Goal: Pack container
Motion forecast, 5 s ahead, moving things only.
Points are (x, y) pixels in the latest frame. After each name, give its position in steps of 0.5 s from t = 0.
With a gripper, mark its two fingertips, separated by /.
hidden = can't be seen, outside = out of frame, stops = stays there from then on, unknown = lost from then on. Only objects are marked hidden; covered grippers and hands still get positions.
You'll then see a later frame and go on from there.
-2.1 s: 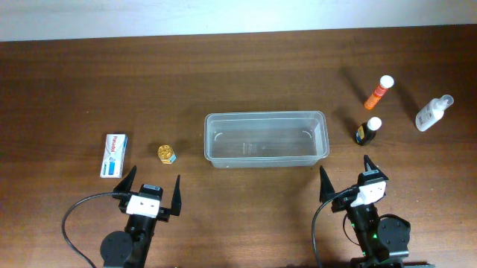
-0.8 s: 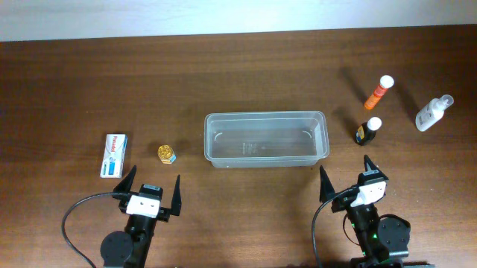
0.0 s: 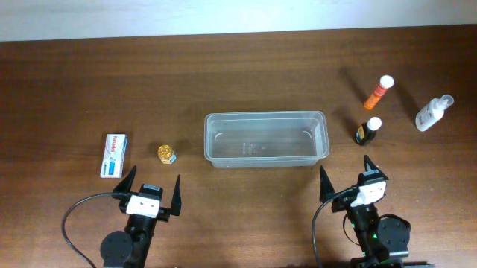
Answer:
robot's right gripper: (323, 168)/(360, 159) (317, 171)/(352, 159) (315, 172)/(351, 159) (322, 169)/(361, 154) (372, 148)/(423, 148) (358, 138)/(405, 134) (370, 132)/(409, 130) (364, 132)/(398, 133) (361, 127)/(395, 127) (349, 130)/(381, 126) (353, 128)/(382, 124)

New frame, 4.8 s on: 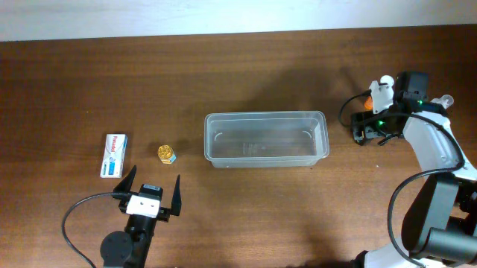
dark bottle with white cap: (368, 131) (368, 131) (368, 131) (368, 131) (368, 132) (368, 137) (356, 113) (320, 119) (303, 130) (308, 135) (308, 136)
robot's right gripper: (352, 128)/(383, 125) (352, 130)/(380, 127) (356, 129)/(376, 126) (359, 127)/(373, 125) (361, 126)/(371, 125) (361, 130)/(369, 129) (357, 102)/(366, 102) (305, 105)/(314, 104) (299, 121)/(308, 120) (303, 127)/(312, 127) (302, 129)/(312, 129)

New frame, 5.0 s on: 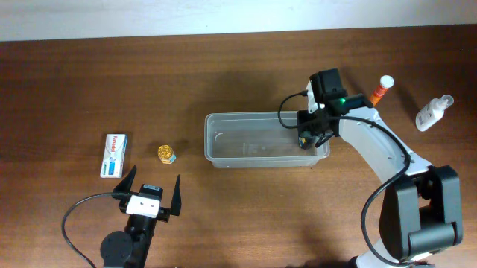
orange tube with white cap: (379, 92) (379, 92) (379, 92) (379, 92) (379, 92) (379, 92) (379, 92) (378, 94) (377, 100) (379, 102) (353, 123)
robot's right gripper: (302, 129)/(312, 129) (301, 130)/(313, 130) (309, 106)/(328, 105) (383, 84)/(413, 89) (372, 86)/(398, 89) (371, 82)/(391, 84) (372, 83)/(386, 85) (375, 84)/(383, 85) (374, 91)/(382, 92) (380, 86)/(388, 88) (356, 110)/(365, 110)

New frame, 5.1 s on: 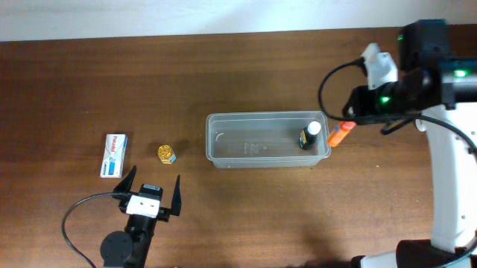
orange tube with white cap: (347, 128) (323, 136) (320, 136) (319, 142) (319, 143) (315, 145) (315, 146) stops
robot's right gripper: (344, 113)/(353, 112) (319, 124)/(327, 123) (317, 125)/(325, 123) (319, 131)/(326, 129) (318, 134)/(326, 133) (310, 137)/(317, 135) (309, 137)/(321, 134) (309, 135)/(321, 132) (344, 78)/(371, 76) (425, 93)/(466, 103) (431, 100)/(468, 108)

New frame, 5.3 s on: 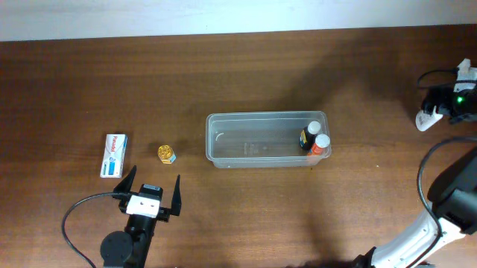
white bottle with clear cap: (433, 113) (433, 113) (433, 113) (432, 114) (430, 110) (404, 72) (307, 79) (288, 125) (285, 122) (297, 121) (295, 128)
robot's right gripper: (423, 105)/(456, 112) (423, 108)/(447, 112) (428, 106)/(442, 108) (429, 105)/(438, 107) (428, 106)/(434, 108) (402, 64)/(409, 65) (302, 71)/(310, 68) (280, 117)/(288, 114) (280, 116)/(287, 113) (290, 115)/(298, 112) (289, 122)/(296, 120)

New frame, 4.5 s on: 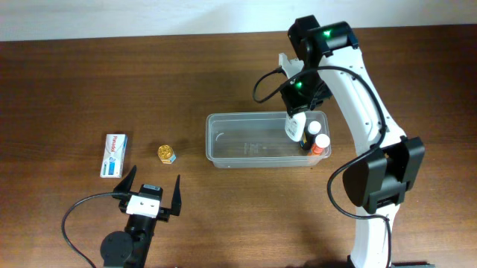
robot's left gripper: (137, 167)/(177, 176) (137, 167)/(177, 176) (137, 167)/(177, 176) (137, 167)/(177, 176) (137, 167)/(177, 176) (137, 167)/(177, 176) (137, 167)/(177, 176) (137, 167)/(177, 176) (137, 167)/(177, 176) (126, 161)/(170, 167) (83, 159)/(134, 155)
robot's right gripper: (290, 115)/(298, 112) (289, 122)/(296, 120) (291, 122)/(300, 120) (290, 122)/(301, 119) (287, 112)/(300, 109) (333, 85)/(370, 87) (393, 91)/(429, 107) (402, 90)/(437, 107) stops

